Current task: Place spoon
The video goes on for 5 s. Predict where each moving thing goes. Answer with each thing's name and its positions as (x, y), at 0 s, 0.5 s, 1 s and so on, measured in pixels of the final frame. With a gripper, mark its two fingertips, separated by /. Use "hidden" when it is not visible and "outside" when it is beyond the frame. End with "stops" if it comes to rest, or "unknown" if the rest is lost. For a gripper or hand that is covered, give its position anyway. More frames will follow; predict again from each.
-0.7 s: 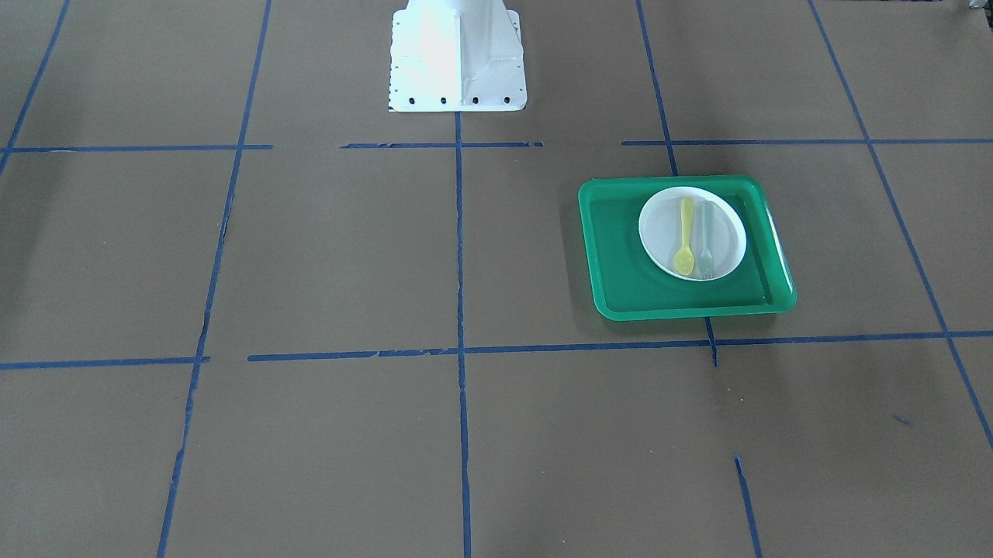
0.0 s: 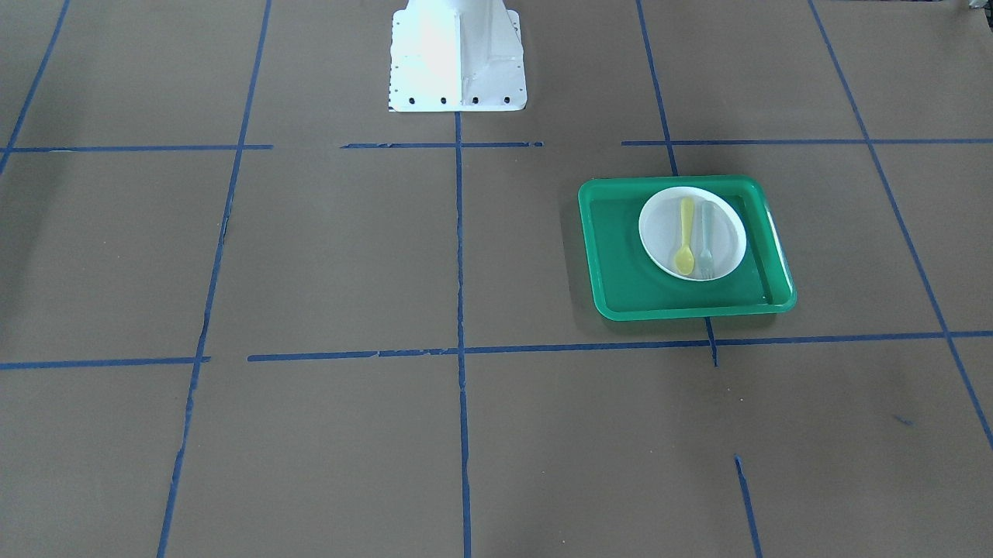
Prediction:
yellow plastic spoon: (684, 239) (684, 239) (684, 239) (684, 239) (684, 239) (684, 239) (684, 239) (678, 235) (672, 231) (663, 228) (636, 229)
robot's left gripper: outside outside/(947, 230) (797, 263)/(738, 250) (716, 248)/(667, 238) (707, 238)/(664, 229) (700, 239)/(658, 230) (696, 242)/(657, 233) (698, 245)/(661, 236) (684, 242)/(674, 240) (665, 232)/(656, 230) (631, 226)/(622, 226)

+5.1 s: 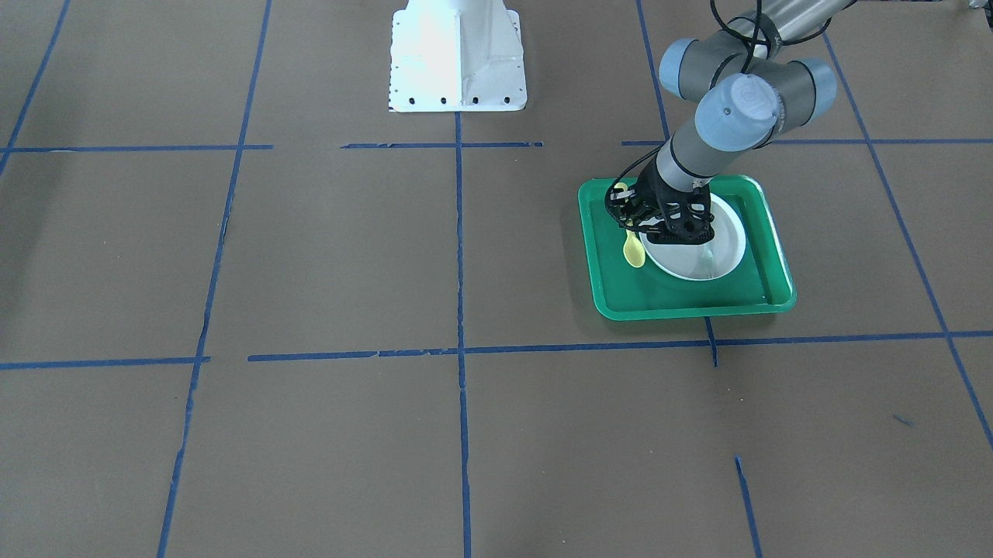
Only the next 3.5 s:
yellow plastic spoon: (628, 229) (623, 240) (620, 249) stops
robot's left gripper: (627, 230)/(618, 229) (620, 240)/(611, 240) (618, 253)/(607, 253) (667, 261)/(624, 258) (844, 259)/(796, 250) outside/(948, 211) outside outside

